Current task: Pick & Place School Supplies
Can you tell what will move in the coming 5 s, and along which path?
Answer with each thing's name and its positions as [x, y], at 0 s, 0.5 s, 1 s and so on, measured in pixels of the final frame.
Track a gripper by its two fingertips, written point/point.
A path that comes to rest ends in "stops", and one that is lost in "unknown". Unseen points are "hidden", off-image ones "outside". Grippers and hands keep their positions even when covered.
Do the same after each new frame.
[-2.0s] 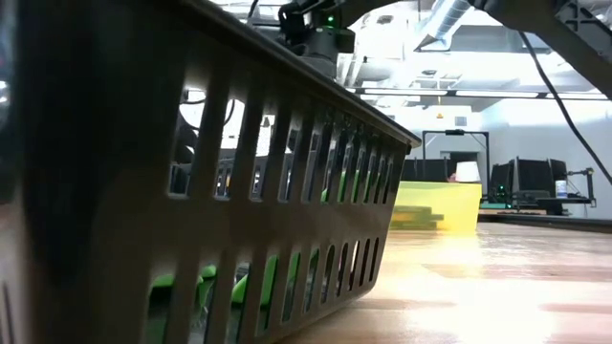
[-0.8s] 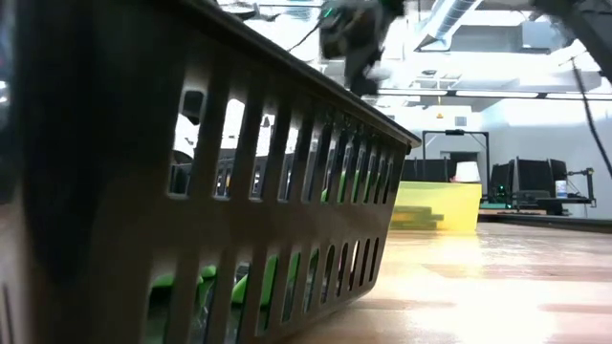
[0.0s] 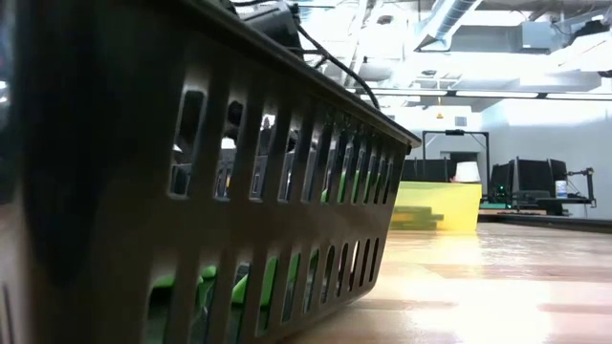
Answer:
left gripper: [225, 196]/[253, 196] [221, 216]/[250, 216] [217, 233]/[243, 233] [218, 240]/[234, 240] [220, 225]/[231, 225] [210, 143]/[222, 143] [206, 134]/[217, 134] [219, 171]/[246, 171] [239, 175]/[270, 175] [266, 184]/[295, 184] [284, 205]/[313, 205]

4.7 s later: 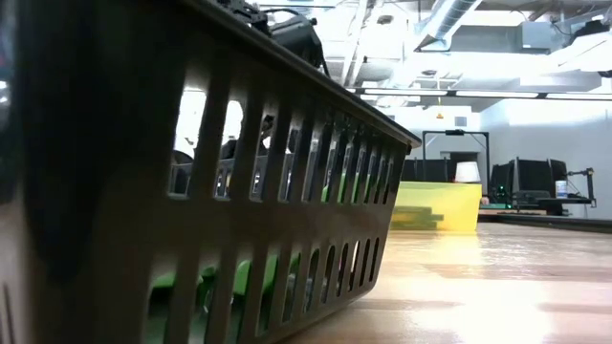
left gripper: [277, 196]/[306, 196] [289, 212]/[318, 212] [301, 221]/[327, 221] [311, 226]/[332, 226] [315, 227]/[332, 227] [318, 227]/[330, 227] [317, 220]/[329, 220] [316, 212]/[329, 212] [316, 210]/[328, 210] [326, 223]/[339, 223] [351, 226]/[364, 226]

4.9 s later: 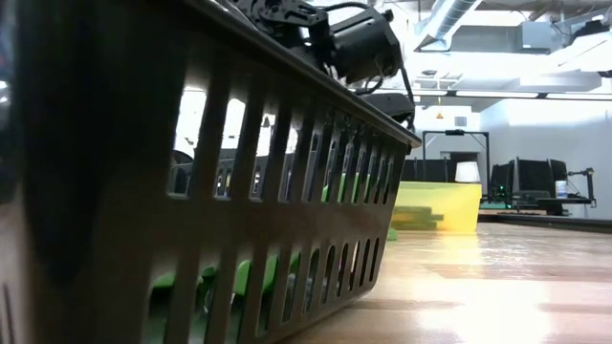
green plastic stationery item: [381, 233] [384, 232] [390, 211] [388, 233] stops
left gripper: [351, 227]/[363, 227] [351, 223]/[366, 223] [322, 175]/[349, 175] [253, 110]/[282, 110] outside outside outside outside outside outside outside
right gripper: outside outside outside outside [365, 28]/[382, 43] [353, 122]/[376, 132] [350, 195]/[372, 201] [351, 206]/[374, 211] [360, 205]/[382, 210] [360, 202]/[382, 207] [361, 208]/[382, 213]

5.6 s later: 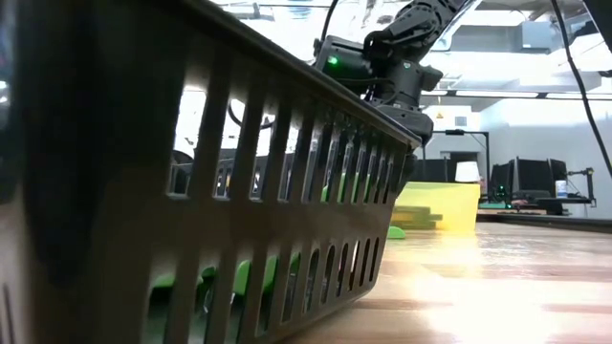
right gripper: [368, 222]/[385, 225] [367, 225]/[379, 226] [362, 225]/[374, 226] [355, 225]/[367, 226] [332, 183]/[344, 184] [329, 187]/[341, 189] [332, 205]/[344, 207] [335, 220]/[347, 222] [335, 220]/[348, 222] [336, 217]/[351, 219] [340, 204]/[359, 206]

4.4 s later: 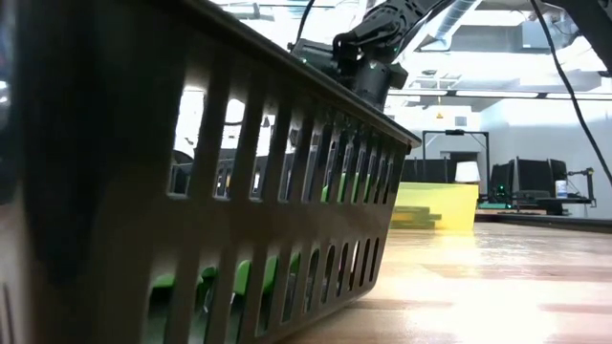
yellow translucent plastic box: [427, 206] [427, 206] [427, 206] [427, 206] [429, 206] [429, 206] [433, 207] [438, 207] stops
right gripper: [335, 220]/[350, 222] [339, 206]/[357, 209] [344, 199]/[365, 202] [352, 216]/[372, 218] [350, 212]/[369, 215] [326, 180]/[345, 184] [316, 167]/[335, 173] [310, 161]/[329, 167] [315, 168]/[333, 174] [336, 194]/[354, 198] [354, 213]/[370, 215]

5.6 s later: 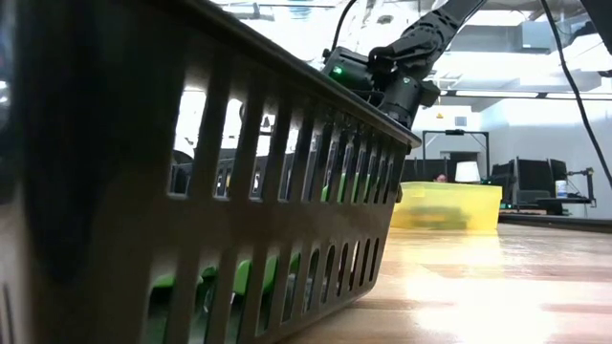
left gripper: outside outside outside outside outside outside [262, 202]/[281, 202] [269, 212]/[288, 212] stops
right gripper: [368, 220]/[382, 222] [359, 221]/[374, 223] [349, 223]/[365, 225] [339, 225]/[356, 226] [334, 210]/[353, 212] [328, 195]/[351, 198] [325, 187]/[349, 190] [328, 191]/[351, 194] [333, 196]/[355, 199] stops

